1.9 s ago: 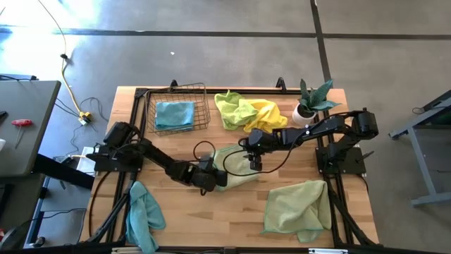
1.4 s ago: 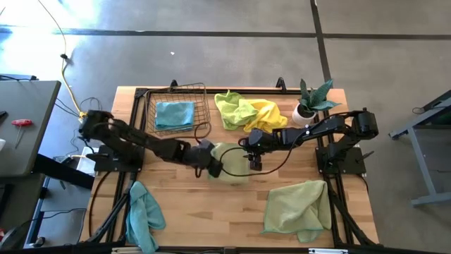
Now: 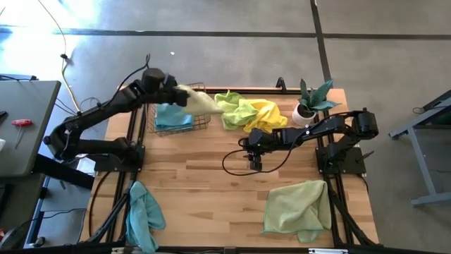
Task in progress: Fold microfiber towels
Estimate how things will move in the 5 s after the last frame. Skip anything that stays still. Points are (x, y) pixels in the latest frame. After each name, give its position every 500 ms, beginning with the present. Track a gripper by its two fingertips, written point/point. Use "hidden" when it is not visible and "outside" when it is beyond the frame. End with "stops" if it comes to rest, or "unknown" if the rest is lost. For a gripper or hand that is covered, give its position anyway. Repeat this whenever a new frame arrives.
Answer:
folded pale green towel: (199, 102) (185, 107) (177, 112) stops
blue microfiber towel: (144, 215) (144, 215) (144, 215) (144, 215) (144, 215) (144, 215) (144, 215) (144, 215) (172, 203) (174, 203) (176, 202)
robot's left gripper: (190, 96)/(190, 96) (171, 105)/(171, 105) (166, 113)/(166, 113) (165, 116)/(168, 117) (176, 104)/(183, 106) (187, 160)/(192, 166) (160, 207)/(166, 215) (151, 212)/(157, 220) (199, 194)/(203, 202) (218, 185)/(219, 195) (194, 195)/(193, 205)

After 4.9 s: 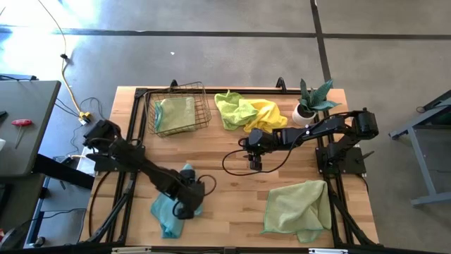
blue microfiber towel: (175, 202) (180, 202) (197, 199) (208, 197) stops
robot's left gripper: (194, 193)/(194, 203) (202, 198)/(201, 208) (240, 181)/(240, 191) (239, 177)/(239, 188) (206, 191)/(209, 200) (214, 172)/(216, 182) (218, 166)/(219, 175) (214, 162)/(215, 169) (211, 163)/(212, 165) (216, 167)/(216, 167) (221, 168)/(221, 168)
robot's right gripper: (244, 157)/(244, 149) (244, 157)/(244, 149) (244, 157)/(244, 149) (244, 157)/(244, 149) (241, 156)/(242, 149) (233, 154)/(235, 148) (238, 171)/(240, 164) (237, 174)/(241, 167) (231, 181)/(234, 174) (232, 186)/(236, 181) (233, 187)/(236, 182)

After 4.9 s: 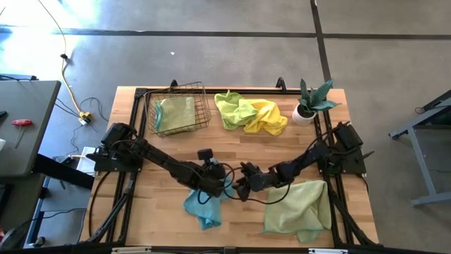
robot's left gripper: (219, 167)/(219, 167) (226, 169)/(226, 169) (224, 166)/(224, 166) (217, 166)/(217, 166) (218, 166)/(218, 166) (222, 164)/(222, 164) (217, 164)/(217, 164) (206, 163)/(207, 168) (208, 158)/(208, 164) (212, 158)/(212, 161) (214, 163)/(214, 163)
robot's right gripper: (233, 187)/(237, 183) (229, 190)/(232, 186) (229, 192)/(232, 187) (231, 193)/(234, 189) (233, 193)/(237, 190) (232, 196)/(236, 192) (234, 196)/(238, 191) (234, 196)/(237, 190) (234, 196)/(237, 190) (234, 196)/(237, 190) (234, 201)/(235, 193)

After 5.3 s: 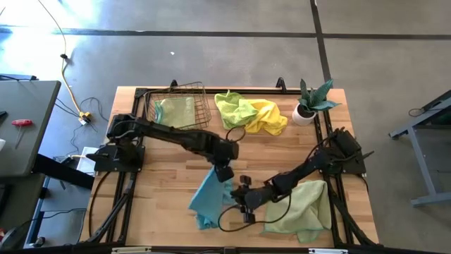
blue microfiber towel: (212, 198) (213, 199) (214, 200) (215, 201) (215, 201) (214, 200) (214, 197) (214, 193) (214, 189) (223, 181) (233, 173)
robot's left gripper: (225, 163)/(225, 163) (230, 170)/(230, 170) (219, 186)/(219, 186) (211, 191)/(211, 191) (215, 181)/(215, 181) (216, 177)/(216, 177) (219, 171)/(219, 171) (220, 163)/(220, 163) (221, 161)/(221, 161) (207, 177)/(207, 177) (214, 169)/(214, 169)
robot's right gripper: (233, 207)/(232, 199) (245, 183)/(248, 176) (231, 187)/(232, 178) (233, 183)/(233, 174) (235, 177)/(236, 170) (229, 180)/(230, 173) (227, 185)/(228, 179) (227, 188)/(228, 181) (228, 185)/(228, 184) (245, 181)/(245, 181) (264, 173)/(264, 173)

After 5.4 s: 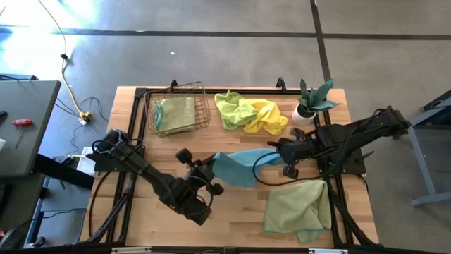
blue microfiber towel: (242, 166) (241, 153) (241, 140) (241, 134) (239, 158) (237, 171) (236, 169) stops
robot's left gripper: (216, 153)/(216, 153) (218, 135)/(218, 135) (213, 121)/(213, 121) (213, 130)/(213, 130) (220, 183)/(220, 183) (217, 193)/(217, 193) (211, 177)/(211, 177) (209, 171)/(209, 171) (207, 167)/(207, 167) (208, 165)/(208, 165) (207, 163)/(207, 163)
robot's right gripper: (282, 156)/(282, 156) (293, 140)/(293, 140) (288, 125)/(288, 125) (282, 137)/(282, 137) (275, 178)/(275, 178) (277, 184)/(277, 184) (271, 158)/(271, 158) (266, 151)/(266, 151) (267, 149)/(267, 149) (265, 146)/(265, 146) (264, 145)/(264, 145)

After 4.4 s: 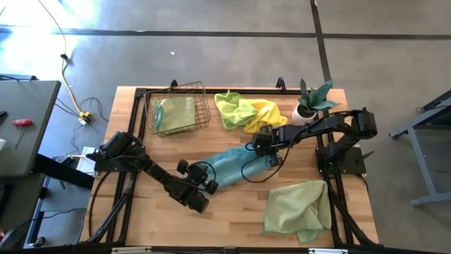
robot's left gripper: (208, 165)/(208, 165) (207, 164)/(207, 164) (202, 159)/(202, 159) (202, 157)/(202, 157) (200, 147)/(204, 151) (205, 147)/(209, 151) (209, 162)/(210, 166) (205, 166)/(206, 168) (205, 170)/(205, 170) (204, 171)/(204, 171) (202, 176)/(202, 176)
robot's right gripper: (266, 148)/(266, 148) (264, 145)/(264, 145) (263, 143)/(263, 143) (263, 146)/(262, 141) (268, 149)/(269, 143) (271, 162)/(273, 155) (271, 162)/(273, 156) (271, 161)/(272, 158) (279, 158)/(279, 158) (282, 161)/(282, 160) (277, 160)/(278, 154)

